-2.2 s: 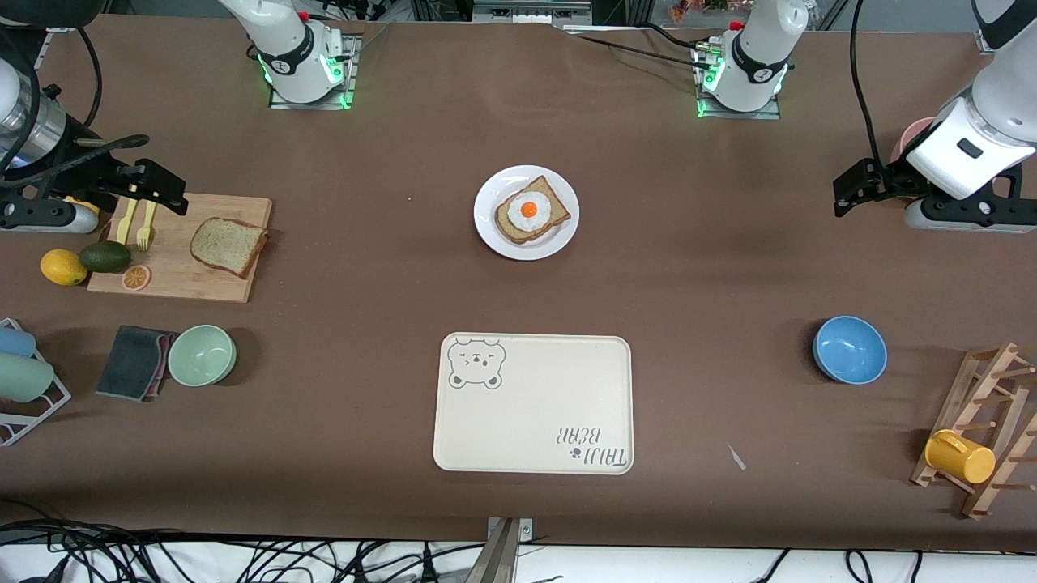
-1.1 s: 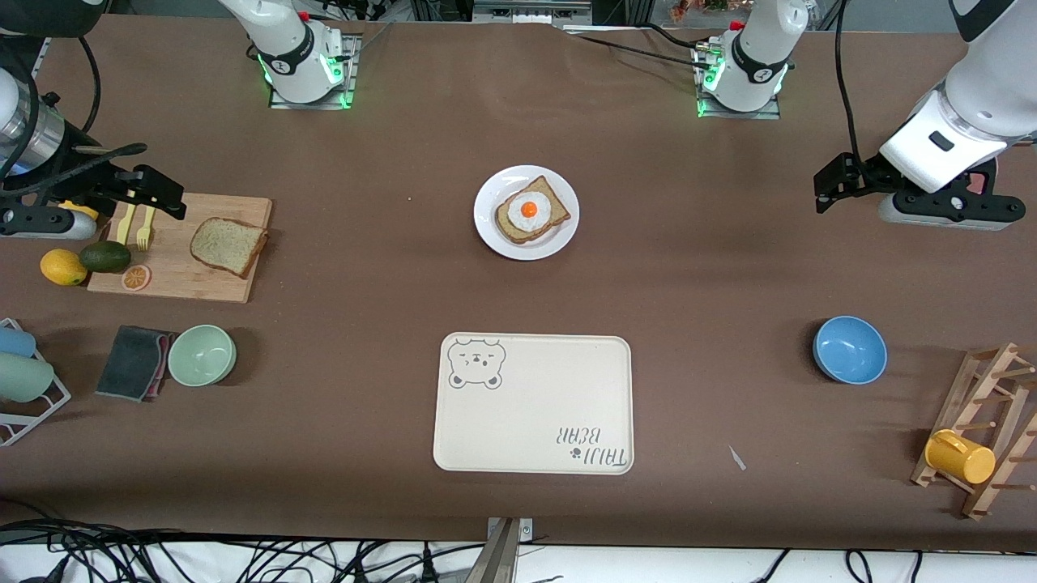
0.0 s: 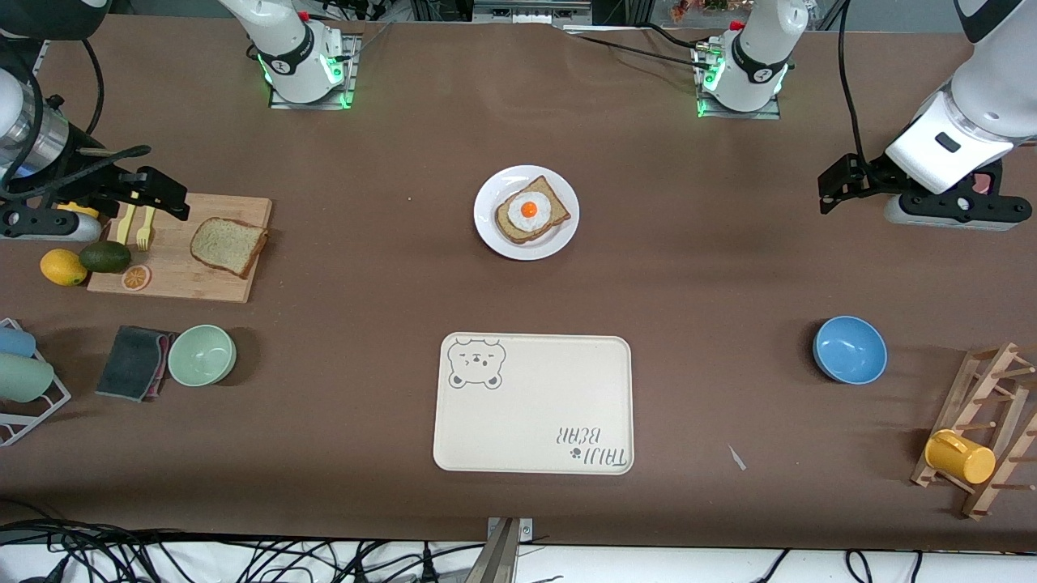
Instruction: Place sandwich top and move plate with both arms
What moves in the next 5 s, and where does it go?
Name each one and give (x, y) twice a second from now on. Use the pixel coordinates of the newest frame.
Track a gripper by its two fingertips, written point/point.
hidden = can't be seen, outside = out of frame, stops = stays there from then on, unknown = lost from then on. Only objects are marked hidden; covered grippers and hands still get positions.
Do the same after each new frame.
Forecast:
plain bread slice: (228, 246) (228, 246) (228, 246) (228, 246) (228, 246) (228, 246) (228, 246) (228, 246) (227, 249) (222, 258) (261, 267)
robot's right gripper: (119, 211)/(184, 214) (147, 217)/(207, 219) (188, 245)/(245, 246) (208, 249)/(261, 252) (226, 238)/(271, 246) (236, 238)/(271, 245) (244, 238)/(272, 244) (251, 237)/(267, 241) (254, 237)/(264, 240) (257, 242)/(259, 242) (272, 253)/(274, 253)

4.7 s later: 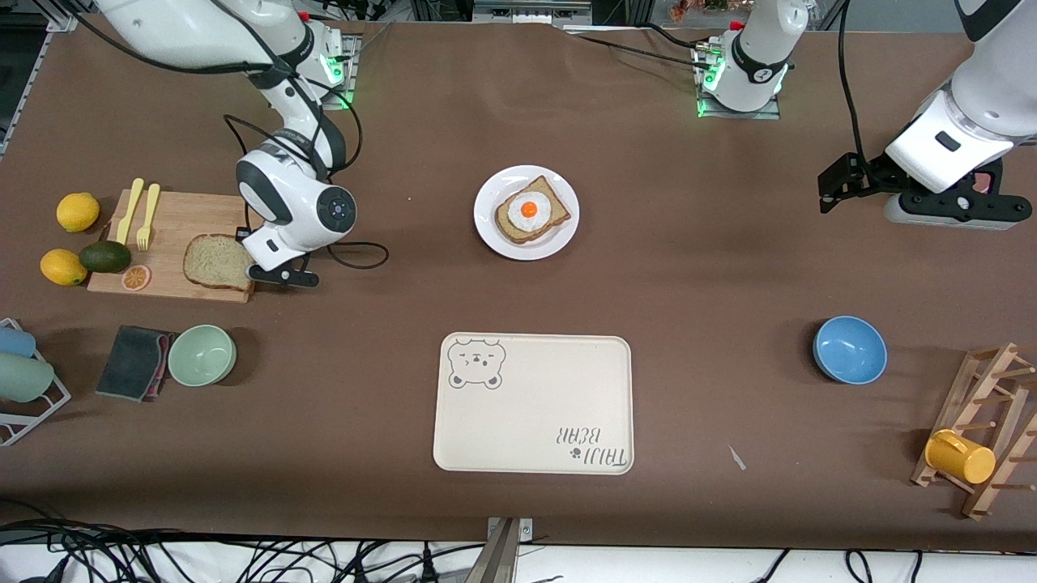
plain bread slice: (220, 262) (288, 269) (381, 266) (466, 239) (525, 216) (533, 219) (531, 214) stops
robot's right gripper: (254, 249)/(256, 249) (306, 248)/(308, 248) (403, 241)/(405, 240) (475, 204)/(477, 203) (532, 182)/(534, 181) (538, 185)/(539, 184) (537, 173)/(538, 172) (535, 176)/(536, 175) (533, 179)/(539, 175) (520, 171)/(553, 154) (398, 183)/(457, 171)

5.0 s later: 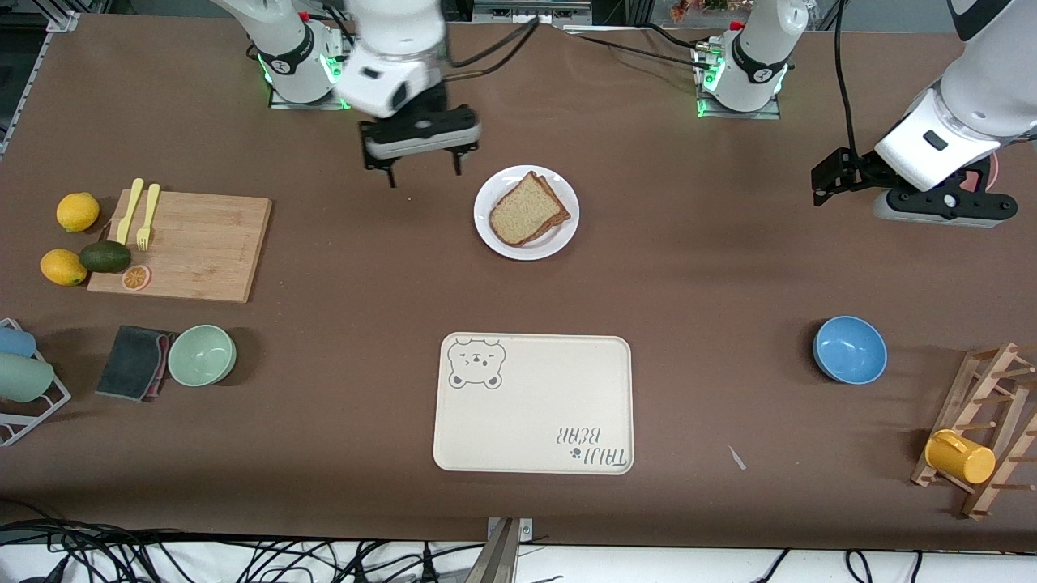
robot's left gripper: (818, 200)/(883, 206) (771, 186)/(830, 197) (703, 213)/(749, 223) (646, 242)/(680, 256) (604, 262)/(621, 280) (576, 250)/(589, 269) (559, 248)/(575, 267) (552, 243)/(565, 262) (547, 241)/(557, 257) (542, 235)/(550, 250) (545, 239)/(549, 246)
robot's right gripper: (397, 183)/(457, 171) (203, 193)/(266, 192) (74, 193)/(134, 202) (38, 186)/(104, 192) (33, 191)/(101, 193) (34, 192)/(102, 192) (44, 192)/(112, 191) stops

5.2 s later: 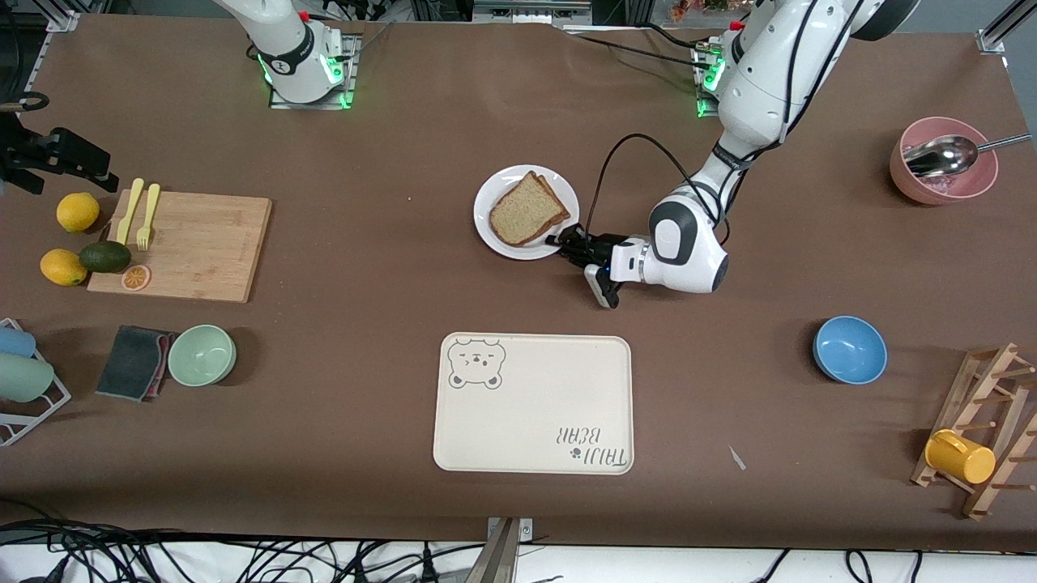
plain bread slice: (527, 211) (524, 216) (522, 222) (516, 236) (503, 275) (511, 325) (528, 364) (525, 374) (526, 379) stops
white round plate: (527, 212) (525, 217) (523, 223) (518, 236) (506, 274) (512, 321) (528, 359) (527, 368) (527, 374) stops
bread slice with fried egg: (531, 211) (530, 215) (529, 220) (524, 233) (512, 269) (518, 317) (534, 354) (531, 365) (531, 370) stops
robot's left gripper: (546, 239)/(549, 245) (548, 241)/(549, 242) (549, 245)/(549, 246) (548, 266)/(549, 267) (540, 298)/(541, 300) (558, 350)/(559, 351) (571, 381)/(572, 382) (566, 386)/(567, 387) (565, 390)/(566, 391) (566, 395)/(567, 395) (564, 393)/(577, 399)

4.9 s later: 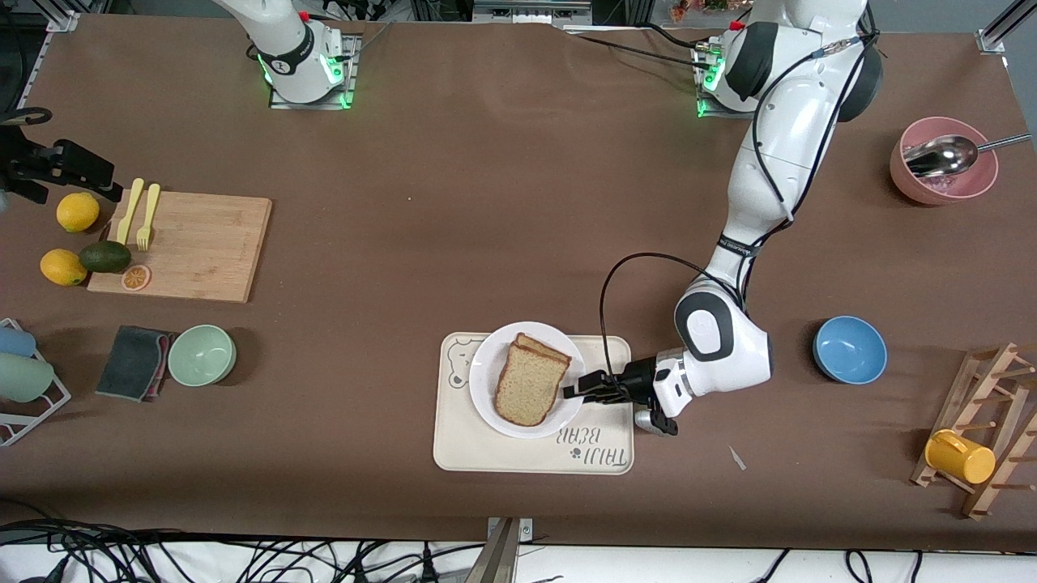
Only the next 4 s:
robot's left gripper: (564, 393)/(575, 398) (566, 391)/(587, 402) (582, 376)/(608, 392) (660, 335)/(695, 358) (723, 282)/(773, 305) (772, 270)/(834, 286) (806, 257)/(871, 268) (843, 255)/(910, 258) (841, 214)/(907, 217)
robot's right gripper: (48, 196)/(117, 195) (55, 194)/(123, 197) (52, 188)/(119, 191) (72, 184)/(139, 185) (82, 177)/(148, 176) stops

